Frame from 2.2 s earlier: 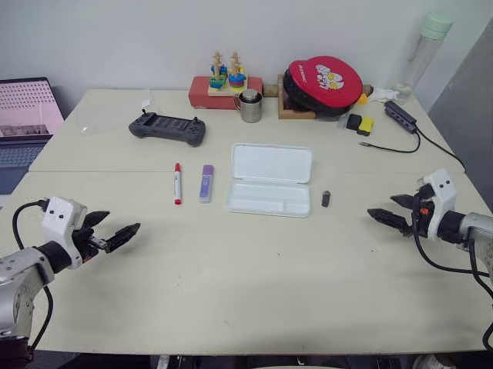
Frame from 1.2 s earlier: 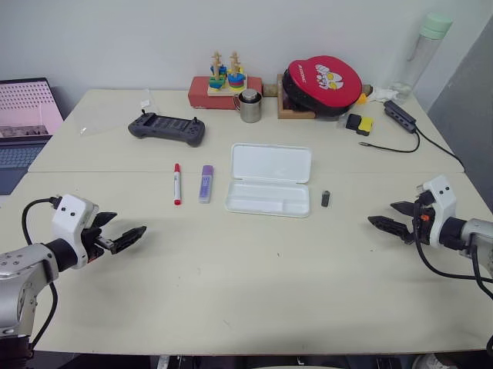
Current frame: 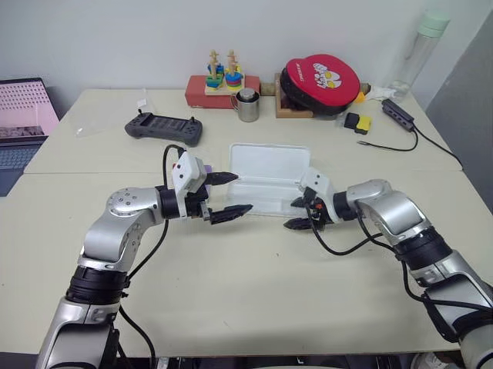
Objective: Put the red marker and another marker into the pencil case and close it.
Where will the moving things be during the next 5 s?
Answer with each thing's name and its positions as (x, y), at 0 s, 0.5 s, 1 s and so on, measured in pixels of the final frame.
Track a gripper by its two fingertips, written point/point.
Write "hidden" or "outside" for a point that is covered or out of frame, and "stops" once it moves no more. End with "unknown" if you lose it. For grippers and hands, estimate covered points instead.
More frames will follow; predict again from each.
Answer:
white plastic pencil case: (270, 181) (270, 184) (267, 200) (263, 216) stops
red and white marker: (177, 184) (177, 184) hidden (177, 184) (177, 184) (177, 184) (166, 185) (168, 182) (253, 205) (269, 214) (264, 219)
left gripper: (239, 177)/(253, 206) (231, 180)/(247, 207) (210, 185)/(229, 209) (193, 174)/(215, 194) (148, 163)/(184, 168) (136, 180)/(177, 178) (153, 188)/(175, 188) (161, 186)/(173, 186) (244, 201)/(249, 210) (246, 173)/(255, 185) (223, 133)/(240, 146)
right gripper: (290, 204)/(283, 224) (287, 214)/(284, 221) (286, 233)/(284, 237) (284, 244)/(285, 258) (284, 177)/(275, 204) (281, 135)/(266, 168) (277, 136)/(263, 171) (277, 137)/(263, 173) (301, 151)/(291, 189) (307, 159)/(297, 197) (307, 164)/(296, 202)

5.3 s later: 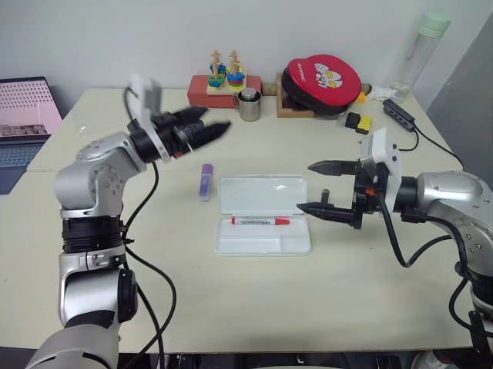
purple highlighter: (206, 184) (206, 184) (206, 184) (203, 182) (195, 175) (252, 221) (244, 240) (249, 239) (249, 244) stops
left gripper: (209, 108)/(231, 123) (162, 153)/(198, 156) (187, 179)/(216, 183) (196, 179)/(212, 181) (187, 175)/(201, 177) (252, 214)/(254, 231) (247, 232)/(248, 248) (251, 232)/(253, 247) (256, 216)/(259, 242) (271, 178)/(279, 210) (298, 154)/(310, 186)
right gripper: (307, 168)/(296, 205) (298, 158)/(287, 195) (295, 155)/(282, 193) (294, 155)/(281, 192) (295, 154)/(282, 191) (309, 160)/(297, 198) (303, 179)/(293, 218) (302, 181)/(292, 219) (320, 180)/(304, 209) (344, 184)/(318, 196) (339, 193)/(316, 195)

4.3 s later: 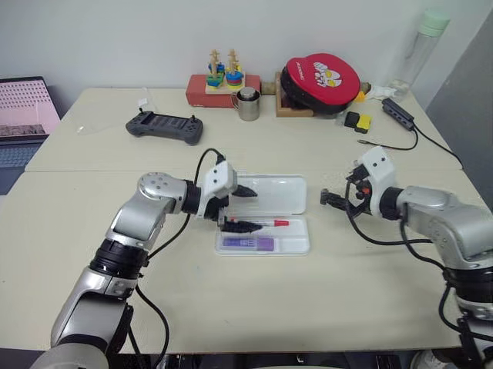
white plastic pencil case: (263, 216) (263, 216) (263, 216) (263, 216) (263, 216) (263, 216) (263, 216) (263, 216) (260, 217) (260, 229) (262, 236)
small dark gray eraser: (326, 198) (326, 198) (328, 196) (318, 215) (308, 233) (301, 242) (299, 244) (299, 244) (296, 244) (296, 250) hidden
left gripper: (258, 194)/(263, 227) (290, 154)/(303, 186) (308, 154)/(320, 187) (282, 169)/(292, 204) (257, 185)/(263, 221) (247, 187)/(255, 222) (237, 180)/(251, 210) (218, 158)/(240, 180) (203, 168)/(226, 187) (200, 183)/(221, 206) (201, 179)/(222, 201)
right gripper: (347, 178)/(322, 195) (341, 191)/(311, 196) (335, 194)/(324, 194) (322, 212)/(314, 215) (308, 229)/(304, 236) (298, 222)/(293, 241) (309, 197)/(306, 209) (313, 136)/(313, 138) (290, 172)/(289, 175) (281, 197)/(280, 200) (281, 218)/(279, 221)

